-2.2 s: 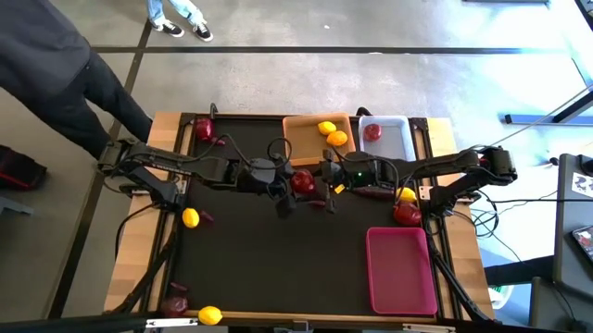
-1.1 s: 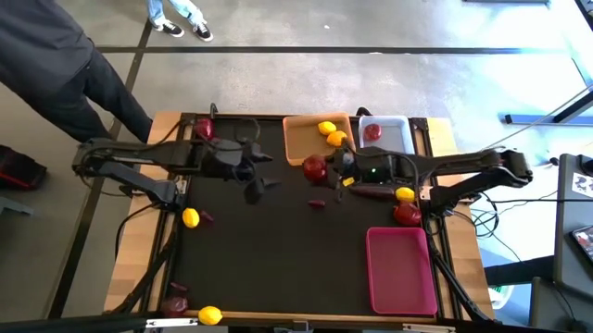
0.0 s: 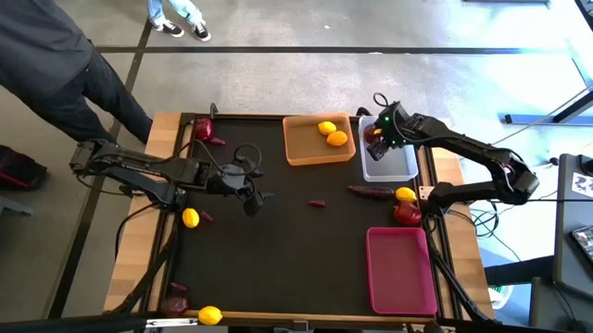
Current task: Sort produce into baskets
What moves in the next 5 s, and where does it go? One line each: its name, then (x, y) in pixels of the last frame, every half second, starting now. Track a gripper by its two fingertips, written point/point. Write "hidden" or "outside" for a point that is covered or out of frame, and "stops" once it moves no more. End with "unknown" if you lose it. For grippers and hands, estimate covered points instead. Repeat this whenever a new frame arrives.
dark red apple: (373, 135) (345, 149) (319, 164) (308, 175) (302, 177) (297, 182) (293, 189) stops
left gripper: (273, 194)/(265, 174) (280, 194)/(277, 171) (291, 193)/(291, 169) (307, 192)/(303, 166) (305, 192)/(301, 167) (301, 194)/(297, 172) (297, 200)/(294, 180) stops
right gripper: (368, 145)/(372, 126) (341, 162)/(344, 140) (317, 179)/(318, 154) (307, 189)/(307, 166) (309, 192)/(307, 166) (315, 196)/(313, 167) (317, 195)/(318, 168) (317, 195)/(319, 168) (317, 195)/(319, 168) (317, 196)/(319, 169) (304, 200)/(306, 176)

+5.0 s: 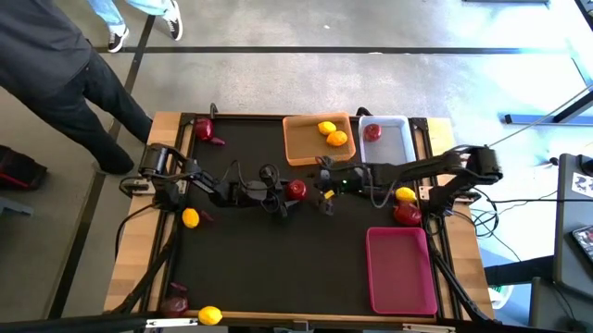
dark red apple: (296, 190) (296, 190) (296, 190) (298, 189) (318, 176) (354, 148) (369, 139) (372, 143) stops
left gripper: (299, 201)/(295, 180) (299, 201)/(295, 180) (298, 202)/(294, 180) (292, 204)/(288, 182) (284, 206)/(279, 185) stops
right gripper: (304, 200)/(306, 176) (298, 201)/(296, 176) (297, 200)/(296, 179) (298, 198)/(298, 180) (316, 186)/(316, 167) (350, 160)/(353, 139) (364, 150)/(368, 130) (366, 153)/(371, 134) (366, 155)/(371, 136) (365, 158)/(371, 133) (365, 170)/(373, 141)

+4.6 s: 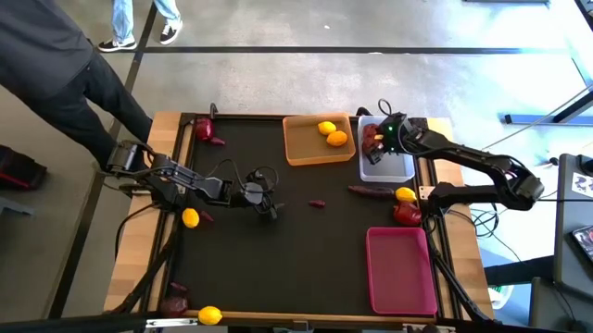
right gripper: (365, 158)/(372, 132) (364, 173)/(373, 143) (364, 186)/(373, 155) (365, 196)/(370, 170) (362, 201)/(364, 176) (367, 202)/(368, 179) (368, 202)/(368, 181) (370, 200)/(370, 184) (365, 198)/(365, 187) (375, 210)/(372, 199) (385, 226)/(382, 215)

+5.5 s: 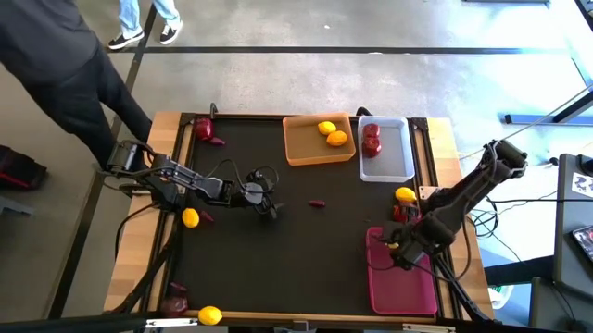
right gripper: (395, 242)/(391, 232) (395, 243)/(391, 232) (395, 243)/(391, 231) (394, 245)/(390, 230) (388, 241)/(384, 220) (388, 228)/(382, 206) (400, 224)/(393, 201) (403, 224)/(398, 202) (404, 224)/(399, 202) (402, 223)/(398, 202) (397, 220)/(392, 198)

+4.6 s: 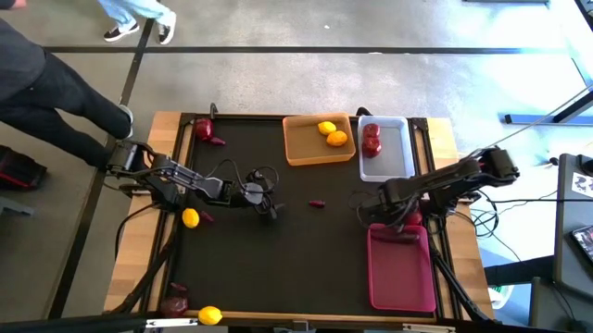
red pomegranate: (409, 214) hidden hidden hidden hidden hidden hidden hidden (335, 190) (319, 183) (314, 180)
right gripper: (401, 223)/(397, 202) (396, 220)/(391, 197) (390, 216)/(385, 193) (379, 213)/(373, 190) (385, 214)/(379, 191) (387, 214)/(381, 191) (378, 212)/(373, 189) (360, 209)/(357, 185) (335, 206)/(340, 181) (321, 205)/(332, 178) (317, 206)/(330, 179)

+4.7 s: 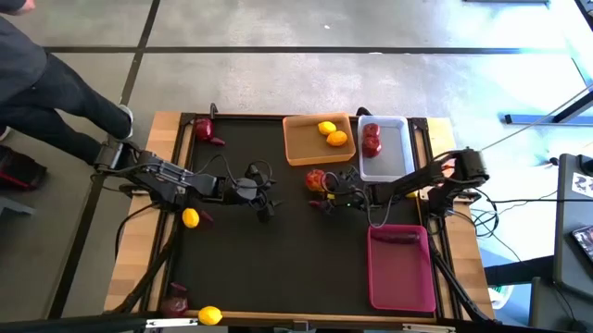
right gripper: (318, 205)/(331, 178) (317, 206)/(330, 180) (316, 206)/(329, 181) (317, 205)/(330, 179) (318, 203)/(331, 177) (316, 199)/(326, 173) (314, 195)/(322, 171) (313, 192)/(319, 170) (311, 190)/(317, 170) stops

